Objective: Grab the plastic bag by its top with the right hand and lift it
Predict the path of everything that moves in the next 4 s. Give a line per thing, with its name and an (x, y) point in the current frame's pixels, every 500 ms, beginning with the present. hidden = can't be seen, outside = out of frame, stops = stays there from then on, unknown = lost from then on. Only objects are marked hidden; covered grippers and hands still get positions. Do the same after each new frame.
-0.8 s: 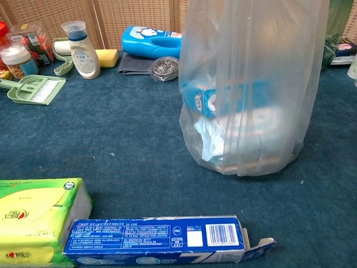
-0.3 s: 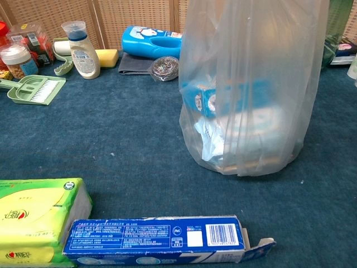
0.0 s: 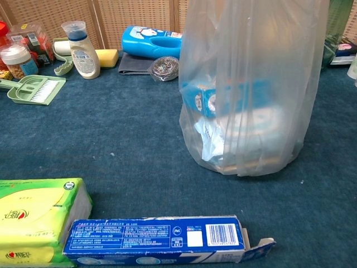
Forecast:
translucent plastic bag with packages: (250, 85) (250, 85) (249, 85) (243, 86) (233, 86) (216, 96) (209, 99) (224, 68) (257, 61)

